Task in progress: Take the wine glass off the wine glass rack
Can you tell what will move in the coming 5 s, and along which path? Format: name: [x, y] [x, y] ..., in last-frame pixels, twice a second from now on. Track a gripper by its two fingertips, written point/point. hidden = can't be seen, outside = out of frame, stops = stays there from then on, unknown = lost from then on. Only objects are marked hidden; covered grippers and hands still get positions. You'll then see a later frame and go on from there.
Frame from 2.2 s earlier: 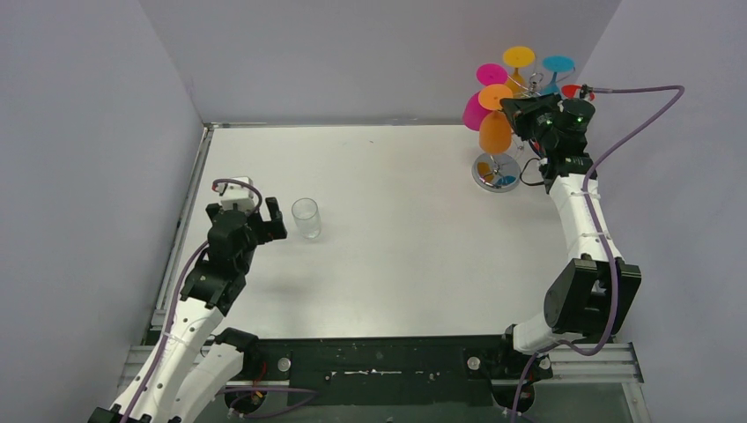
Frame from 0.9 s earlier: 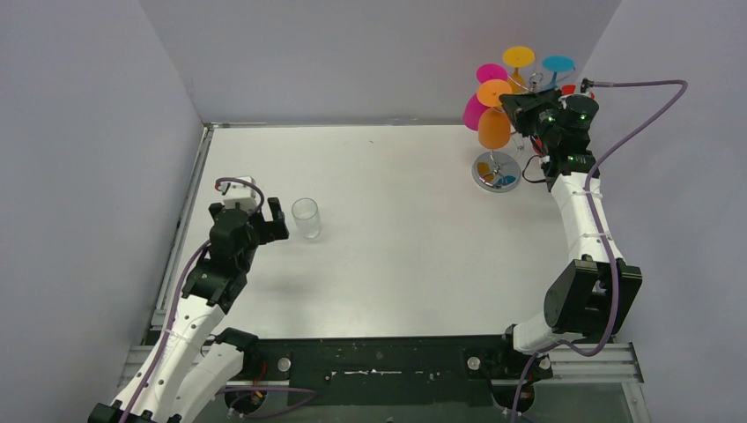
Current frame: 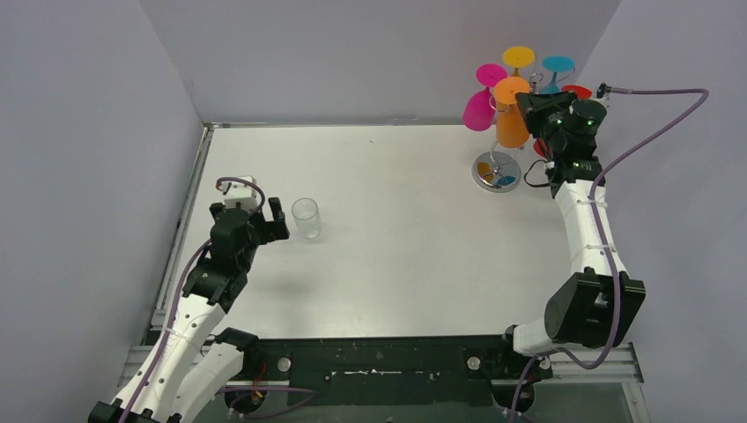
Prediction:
orange wine glass: [511, 116] [505, 130] [478, 139] [462, 166] [433, 185] [400, 202] [372, 218] [370, 228] [366, 231] [364, 224] [368, 225]
robot's left gripper: [248, 217]/[283, 214] [248, 216]/[283, 214] [251, 216]/[285, 213] [253, 215]/[287, 214] [281, 213]/[310, 218] [359, 241]/[368, 256] [354, 239]/[365, 251] [364, 240]/[364, 240] stops
robot's right gripper: [519, 95]/[519, 95] [512, 113]/[512, 113] [483, 126]/[483, 126] [471, 156]/[471, 156] [409, 195]/[409, 195] [382, 221]/[382, 220] [377, 225]/[377, 225] [378, 238]/[378, 238] [377, 255]/[380, 244] [367, 254]/[368, 251] [367, 251]/[367, 251]

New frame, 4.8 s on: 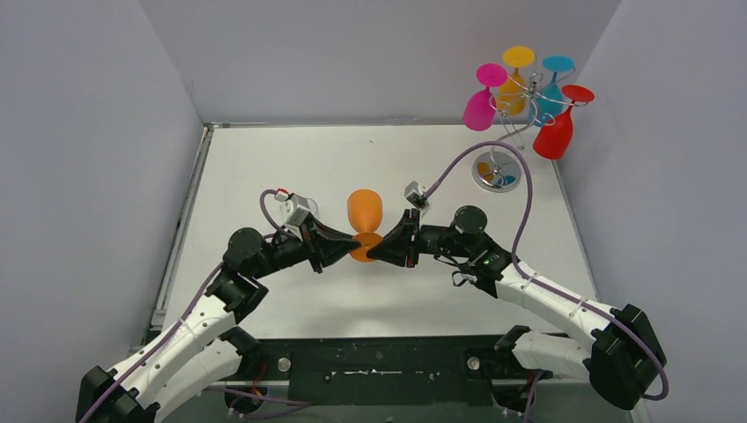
orange wine glass: [365, 221] [374, 231] [374, 232] [373, 240] [371, 248] [370, 254] [368, 259] [367, 259] [366, 258] [357, 255] [350, 237]
robot's left gripper: [361, 242]/[361, 242] [356, 232]/[362, 242] [345, 229]/[360, 242] [356, 210]/[372, 225] [369, 210]/[381, 229] [371, 224]/[378, 240] [374, 243]/[374, 249] [369, 255]/[369, 256] [369, 260]/[368, 261] [363, 258]/[363, 258] [355, 239]/[355, 239]
robot's right gripper: [366, 251]/[366, 251] [370, 267]/[370, 266] [374, 277]/[374, 277] [379, 279]/[379, 279] [381, 291]/[381, 291] [380, 291]/[380, 291] [381, 299]/[381, 299] [382, 295]/[382, 295] [383, 300]/[382, 288] [384, 293]/[384, 276] [398, 267]/[415, 238]

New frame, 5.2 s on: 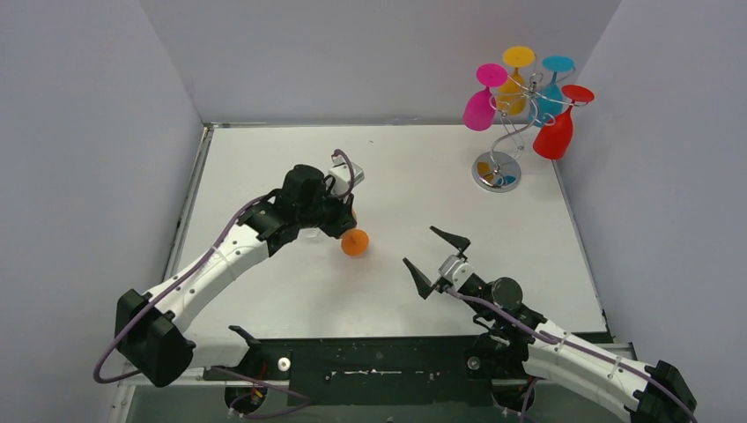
orange wine glass: [349, 228] [347, 187] [327, 189] [321, 190] [312, 186] stops
robot's left gripper: [357, 223]/[357, 223] [361, 180]/[361, 180] [342, 180]/[342, 180] [336, 182]/[336, 182] [329, 182]/[329, 182] [319, 175]/[319, 175] [314, 176]/[327, 177] [300, 166]/[328, 168] [277, 171]/[310, 174] [263, 225]/[295, 225] [262, 229]/[294, 228]
robot's right gripper: [404, 256]/[429, 228] [426, 225]/[462, 212] [433, 212]/[469, 206] [426, 219]/[461, 212] [426, 220]/[460, 212] [426, 219]/[460, 212] [425, 220]/[459, 213] [425, 222]/[459, 215] [432, 208]/[467, 206] [464, 172]/[499, 185] [535, 121]/[566, 145]

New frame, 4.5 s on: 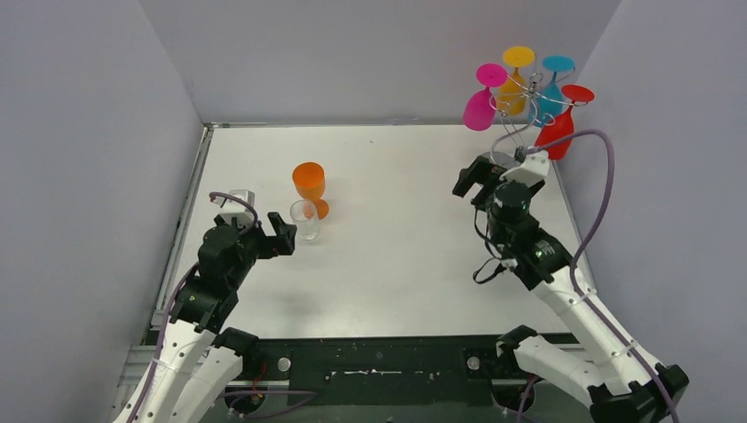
red wine glass: [561, 125] [561, 125] [561, 125] [561, 125] [561, 125] [561, 125] [561, 125] [558, 126] [544, 132] [521, 143] [509, 149]
chrome wine glass rack: [514, 132] [514, 132] [514, 132] [514, 132] [514, 132] [514, 132] [514, 132] [512, 132] [506, 132] [496, 134] [491, 137]
yellow wine glass: [514, 84] [514, 84] [514, 84] [514, 84] [514, 84] [514, 84] [514, 84] [512, 84] [515, 85] [524, 92] [531, 97]
blue wine glass: [550, 95] [550, 95] [550, 95] [550, 95] [550, 95] [550, 95] [550, 95] [549, 95] [546, 101] [543, 115] [542, 125]
robot's right gripper: [465, 171]/[500, 184] [536, 121]/[567, 144] [537, 98]/[569, 116] [526, 101]/[556, 117] [507, 101]/[538, 115] [525, 94]/[560, 109] [526, 101]/[560, 118] [519, 105]/[551, 121] [487, 110]/[520, 120] [464, 114]/[499, 121] [447, 113]/[482, 119]

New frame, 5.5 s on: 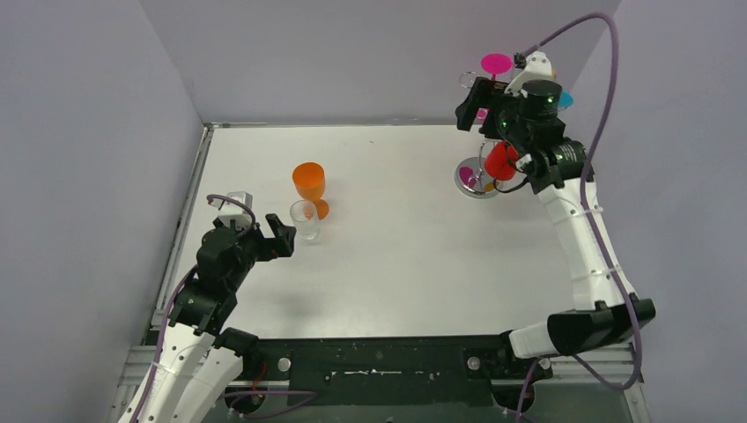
red wine glass: [509, 147] [511, 149] [511, 149] [511, 149] [513, 149] [516, 146] [520, 144] [530, 140] [515, 145] [514, 138] [502, 139]
robot's right gripper: [459, 109]/[496, 115] [540, 123]/[572, 140] [548, 122]/[562, 138] [543, 121]/[551, 133] [541, 118]/[546, 127] [539, 121]/[542, 128] [540, 122]/[541, 125] [543, 117]/[543, 117] [533, 124]/[533, 124] [531, 118]/[531, 119] [520, 117]/[520, 117]

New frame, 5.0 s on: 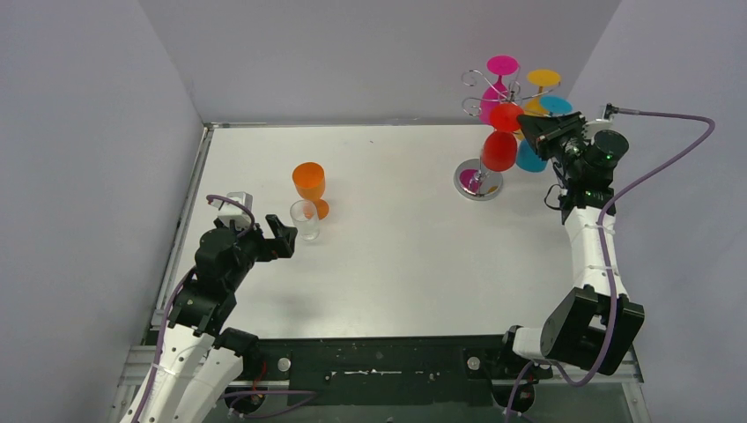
red wine glass: [502, 139] [506, 141] [509, 141] [507, 138] [501, 134] [516, 137] [523, 138] [525, 140] stops
robot's right gripper: [520, 117]/[520, 117] [526, 116]/[526, 116] [528, 117]/[528, 117] [531, 115]/[530, 115] [524, 112]/[524, 112] [535, 114]/[535, 114] [542, 119]/[542, 119] [543, 126]/[543, 126] [546, 128]/[546, 128] [558, 128]/[558, 128] [551, 135]/[551, 136]

